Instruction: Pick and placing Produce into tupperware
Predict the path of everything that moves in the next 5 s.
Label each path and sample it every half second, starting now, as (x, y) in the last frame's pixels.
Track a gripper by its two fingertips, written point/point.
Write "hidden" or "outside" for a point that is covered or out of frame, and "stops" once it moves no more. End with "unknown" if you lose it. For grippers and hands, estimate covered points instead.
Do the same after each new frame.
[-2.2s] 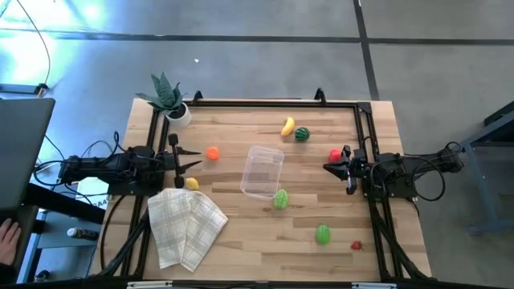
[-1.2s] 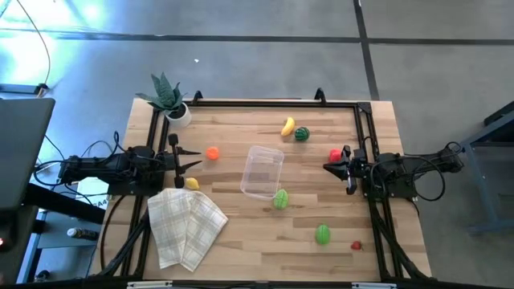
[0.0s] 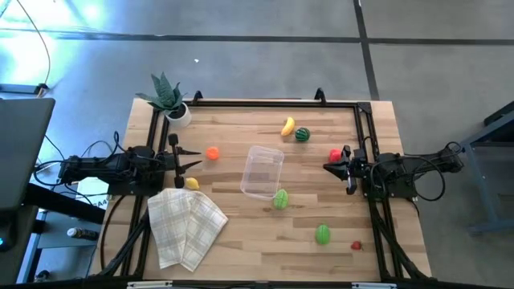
robot's left gripper: (201, 155)/(202, 161) (201, 155)/(202, 161) (201, 155)/(202, 161) (198, 147)/(199, 154) (182, 132)/(183, 138) (182, 132)/(183, 138) (187, 135)/(188, 141) (187, 136)/(189, 142) stops
robot's right gripper: (323, 166)/(323, 166) (323, 166)/(323, 166) (323, 166)/(323, 166) (325, 164)/(325, 164) (331, 158)/(331, 158) (378, 137)/(378, 137) (388, 125)/(385, 121) (391, 102)/(392, 100) (385, 106)/(387, 104) (347, 161)/(348, 158) (309, 175)/(309, 173)

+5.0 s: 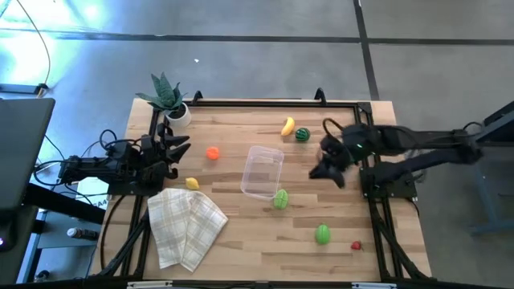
robot's right gripper: (309, 175)/(309, 173) (321, 119)/(323, 118) (352, 126)/(356, 126) (344, 138)/(349, 137) (337, 151)/(345, 151) (334, 151)/(344, 151) (333, 152)/(346, 153) (328, 156)/(341, 158) stops

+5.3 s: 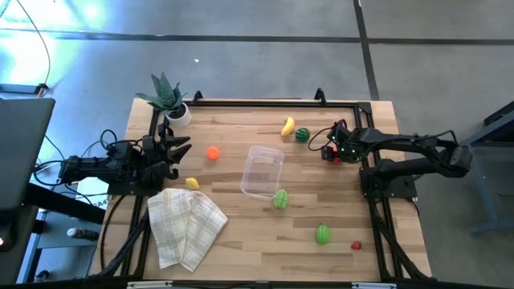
red toy apple: (336, 156) (335, 155) (332, 149) (317, 130) (290, 119) (267, 142) (261, 165) (261, 170) stops
robot's left gripper: (190, 139)/(191, 145) (190, 139)/(191, 145) (190, 139)/(191, 145) (190, 139)/(191, 145) (190, 139)/(191, 145) (190, 139)/(191, 145) (190, 139)/(191, 145) (191, 139)/(192, 145) (195, 143)/(197, 149) (198, 147)/(200, 153) (199, 148)/(200, 154)
robot's right gripper: (328, 157)/(339, 158) (327, 156)/(339, 157) (324, 151)/(335, 152) (305, 138)/(315, 135) (287, 119)/(294, 110) (265, 155)/(269, 143) (261, 176)/(263, 165) stops

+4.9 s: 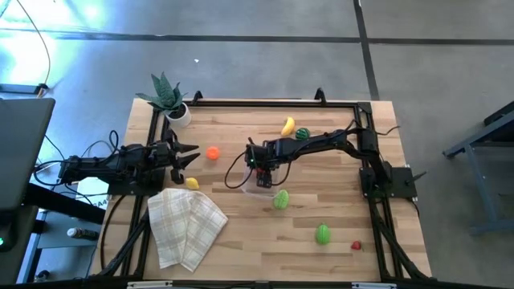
robot's left gripper: (199, 148)/(200, 154) (199, 148)/(200, 154) (199, 148)/(200, 154) (199, 148)/(200, 154) (199, 148)/(200, 154) (199, 148)/(200, 154) (199, 147)/(200, 153) (185, 143)/(186, 150) (166, 129)/(167, 136) (179, 136)/(179, 143) (169, 132)/(169, 139)
robot's right gripper: (259, 175)/(261, 163) (257, 176)/(259, 164) (257, 177)/(260, 163) (256, 175)/(259, 160) (270, 167)/(273, 151) (307, 172)/(314, 158) (327, 190)/(332, 179) (326, 192)/(330, 180) (324, 188)/(329, 176) (330, 199)/(333, 186) (333, 211)/(333, 197)

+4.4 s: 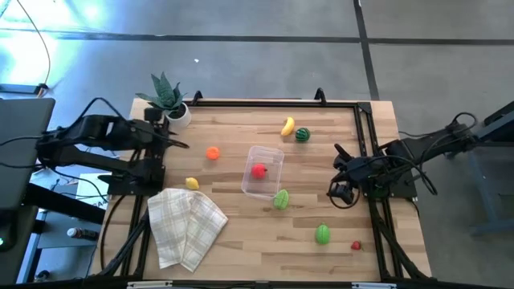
robot's right gripper: (328, 195)/(332, 183) (333, 210)/(333, 196) (332, 208)/(337, 199) (330, 218)/(342, 215) (328, 221)/(344, 215) (324, 236)/(339, 225) (319, 228)/(337, 224) (312, 232)/(330, 233) stops

